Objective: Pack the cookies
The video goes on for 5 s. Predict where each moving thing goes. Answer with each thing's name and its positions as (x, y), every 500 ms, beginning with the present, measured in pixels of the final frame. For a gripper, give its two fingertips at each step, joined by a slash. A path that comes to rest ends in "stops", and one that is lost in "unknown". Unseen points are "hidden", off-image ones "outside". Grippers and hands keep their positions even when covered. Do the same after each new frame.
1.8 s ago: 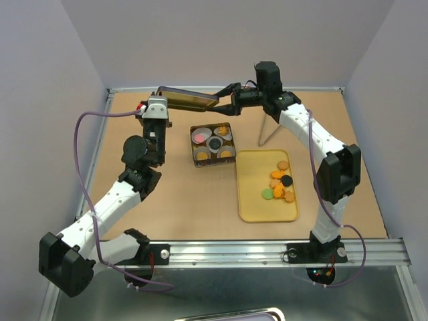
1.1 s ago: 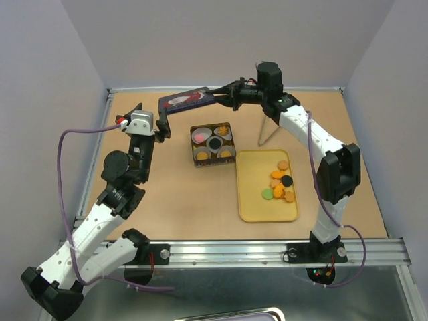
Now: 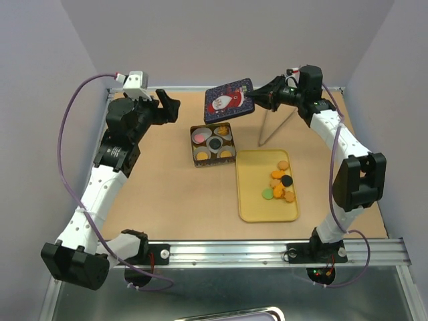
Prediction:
Santa-patterned tin lid: (229, 101) (232, 109) (232, 127) (233, 138) (232, 138) (229, 141) (224, 143) (219, 143) (217, 143) (212, 139) (209, 138)
robot's left gripper: (160, 101)/(180, 102) (163, 125)/(176, 120) (169, 140)/(181, 134) (178, 146)/(189, 140) (184, 145)/(195, 139) (189, 149)/(200, 143) (192, 149)/(202, 144) (192, 154)/(202, 148) stops
robot's right gripper: (247, 95)/(247, 98) (250, 102)/(250, 104) (247, 118)/(248, 120) (245, 122)/(245, 123) (247, 129)/(246, 130) (246, 134)/(246, 135) (240, 139)/(240, 140) (237, 137)/(236, 139) (234, 138)/(233, 143) (228, 134)/(230, 139) (224, 133)/(227, 138)

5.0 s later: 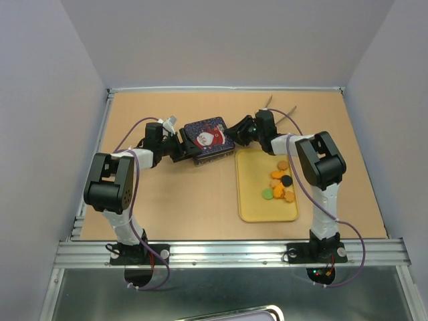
Santa-patterned tin lid: (209, 138) (208, 137) (207, 137) (206, 137) (206, 136) (205, 138) (205, 140) (202, 144) stops
square cookie tin: (210, 142) (209, 142) (209, 142) (208, 141) (207, 141) (206, 143) (205, 144) (202, 147) stops
robot's left gripper: (192, 155)/(202, 150) (192, 155)/(202, 150) (192, 155)/(202, 150) (192, 156)/(201, 150) (192, 156)/(200, 151) (190, 157)/(198, 152) (188, 158)/(196, 154) (182, 159)/(195, 154) (170, 151)/(185, 145) (179, 138)/(179, 138) (187, 147)/(187, 147)
robot's right gripper: (224, 133)/(227, 138) (223, 133)/(227, 137) (222, 132)/(226, 137) (221, 132)/(224, 136) (221, 132)/(225, 136) (216, 134)/(225, 142) (213, 139)/(226, 146) (210, 143)/(224, 150) (208, 144)/(222, 150) (212, 141)/(230, 146) (224, 136)/(243, 142)

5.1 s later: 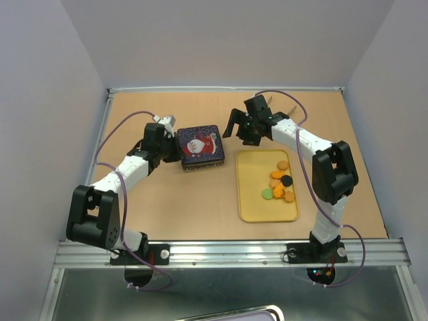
robot's left gripper: (185, 155)/(185, 155) (183, 157)/(183, 157) (172, 119)/(172, 119) (147, 111)/(169, 105) (126, 121)/(148, 112) (123, 149)/(144, 142) (127, 146)/(148, 141) stops
robot's right gripper: (225, 136)/(243, 143) (225, 139)/(244, 145) (230, 132)/(250, 137) (254, 115)/(276, 117) (262, 127)/(286, 127) (264, 139)/(287, 139) (270, 136)/(294, 138) (275, 133)/(299, 138) (293, 132)/(315, 140) (304, 148)/(325, 155) (297, 165)/(318, 170)

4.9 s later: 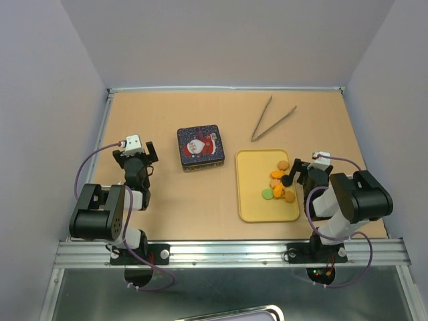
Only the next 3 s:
robot's right gripper: (296, 164)/(317, 168) (297, 159)/(317, 164) (287, 155)/(307, 155) (294, 155)/(314, 158) (291, 151)/(311, 152) stops

